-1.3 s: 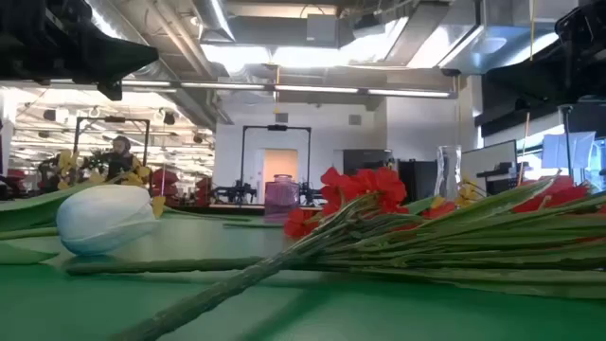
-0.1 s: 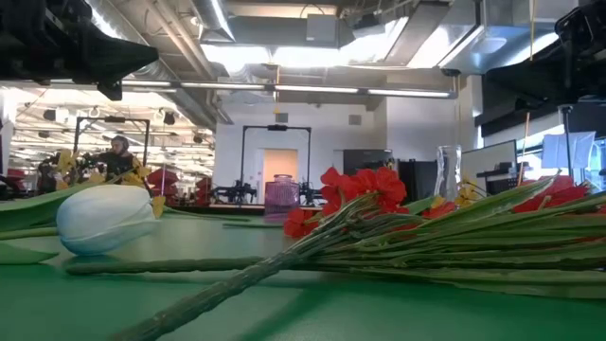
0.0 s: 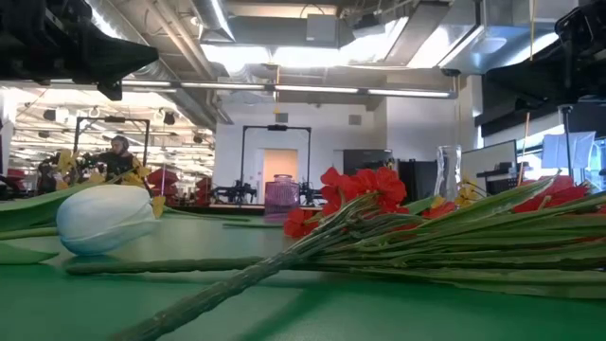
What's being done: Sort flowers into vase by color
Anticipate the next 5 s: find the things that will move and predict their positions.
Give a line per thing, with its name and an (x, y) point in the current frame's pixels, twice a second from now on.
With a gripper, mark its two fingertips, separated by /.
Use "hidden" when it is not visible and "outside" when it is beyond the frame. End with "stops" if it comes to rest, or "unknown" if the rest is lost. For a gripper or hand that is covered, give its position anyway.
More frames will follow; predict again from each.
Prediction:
robot's right gripper: (488, 82)/(488, 82) (488, 82)/(488, 82) (488, 81)/(488, 81) (494, 60)/(494, 60) (492, 34)/(492, 34) (478, 49)/(478, 49) (512, 116)/(512, 116) (539, 173)/(541, 176) (550, 185)/(563, 187) (543, 201)/(558, 201) (533, 203)/(554, 207)

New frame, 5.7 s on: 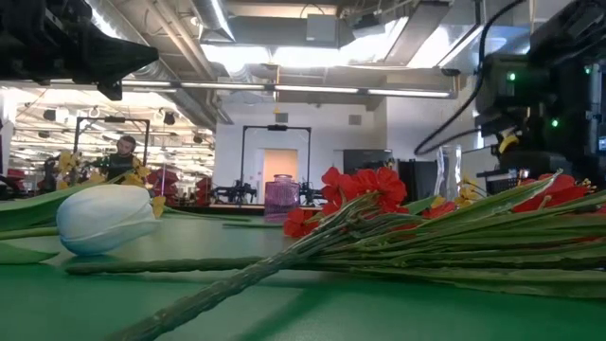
yellow flower bunch: (492, 201) (490, 201) (487, 191) (461, 129) (436, 67) (427, 44) (426, 43) (426, 66) (430, 89) (435, 112) (437, 121)
robot's right gripper: (548, 233)/(570, 232) (556, 240)/(574, 240) (556, 232)/(557, 232) (505, 164)/(506, 165) (440, 61)/(440, 62) (439, 65)/(439, 66) (434, 67)/(435, 67) (428, 88)/(428, 89) (432, 108)/(436, 109) (438, 103)/(453, 106) (462, 92)/(475, 101)

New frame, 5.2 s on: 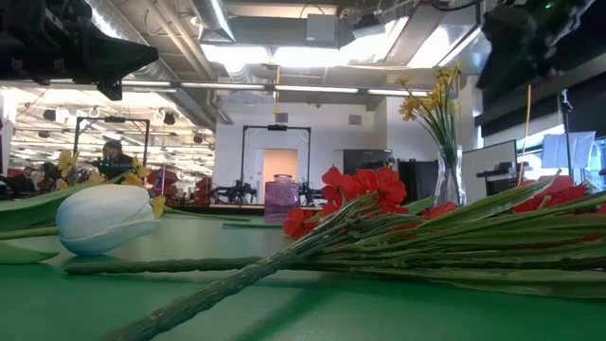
robot's right gripper: (482, 87)/(494, 100) (541, 107)/(562, 127) (484, 62)/(489, 91) outside/(446, 32) (468, 47)/(466, 83) (531, 90)/(537, 123) (509, 87)/(512, 117) (505, 85)/(508, 115) (485, 81)/(490, 109) (478, 75)/(481, 104) (475, 90)/(479, 116)

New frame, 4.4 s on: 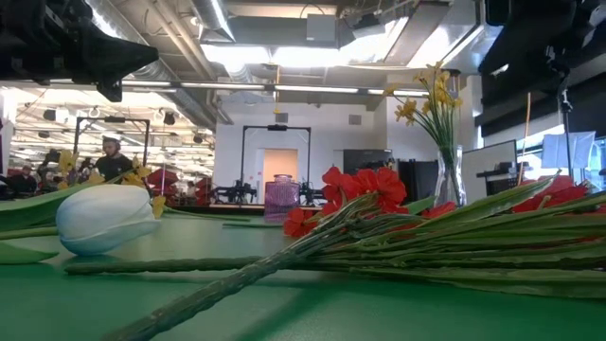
yellow flower bunch: (99, 189) (99, 189) (99, 189) (99, 189) (99, 189) (99, 189) (99, 191) (99, 193) (99, 196) (112, 197) (167, 153)
robot's left gripper: (157, 53)/(157, 53) (157, 49)/(157, 49) (156, 81)/(156, 81) (140, 124)/(140, 124) (100, 126)/(100, 126) (73, 123)/(76, 120) (31, 146)/(49, 144) (18, 176)/(32, 177) outside/(13, 238) (34, 238)/(40, 237) (130, 163)/(130, 163)
robot's right gripper: (478, 73)/(482, 102) (476, 89)/(480, 115) (479, 94)/(482, 119) (478, 94)/(480, 118) (476, 95)/(477, 117) (478, 96)/(477, 117) (478, 96)/(476, 117) (480, 95)/(478, 117) (481, 95)/(479, 117) (477, 95)/(476, 116) (472, 90)/(471, 112)

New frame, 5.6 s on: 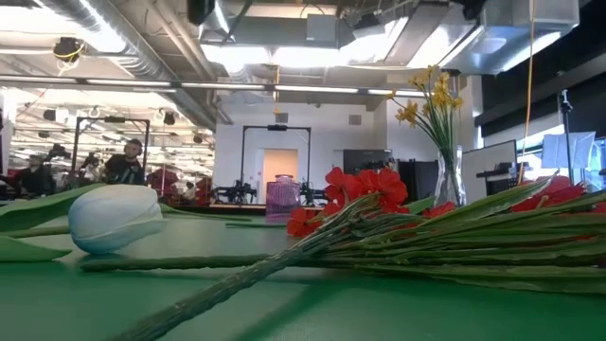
yellow flower bunch: (248, 6) hidden hidden hidden hidden hidden hidden hidden (448, 19) (446, 42) (446, 62)
robot's left gripper: outside outside outside outside outside outside outside outside outside outside (311, 10)/outside
robot's right gripper: outside outside outside outside outside outside outside (434, 10)/(435, 10) (450, 67)/(450, 67) (449, 96)/(450, 96) (450, 101)/(450, 101)

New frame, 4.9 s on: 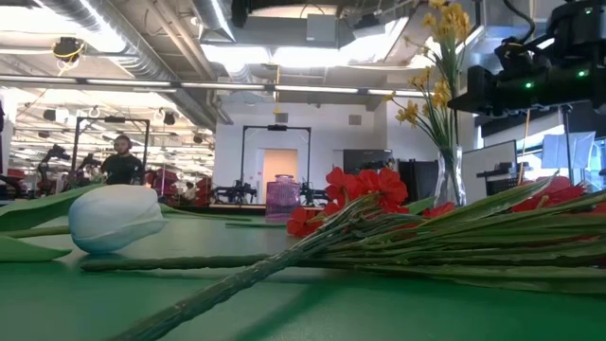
yellow flower bunch: (447, 60) (441, 70) (438, 86) (441, 96) (446, 102) (450, 107) stops
robot's left gripper: (308, 1)/outside (315, 13)/outside (315, 13)/outside (315, 13)/outside (314, 15)/outside (309, 25)/(316, 11) (305, 34)/(312, 21) (283, 74)/(289, 66) (244, 115)/(251, 111) (226, 141)/(232, 139) (195, 174)/(204, 175)
robot's right gripper: (450, 102)/(450, 102) (447, 111)/(448, 111) (445, 120)/(448, 121) (441, 126)/(444, 128) (438, 128)/(448, 133) (447, 129)/(458, 135) (463, 116)/(473, 124) (471, 59)/(471, 81) (480, 12)/(470, 42) (463, 9)/(451, 41) (447, 29)/(439, 56)

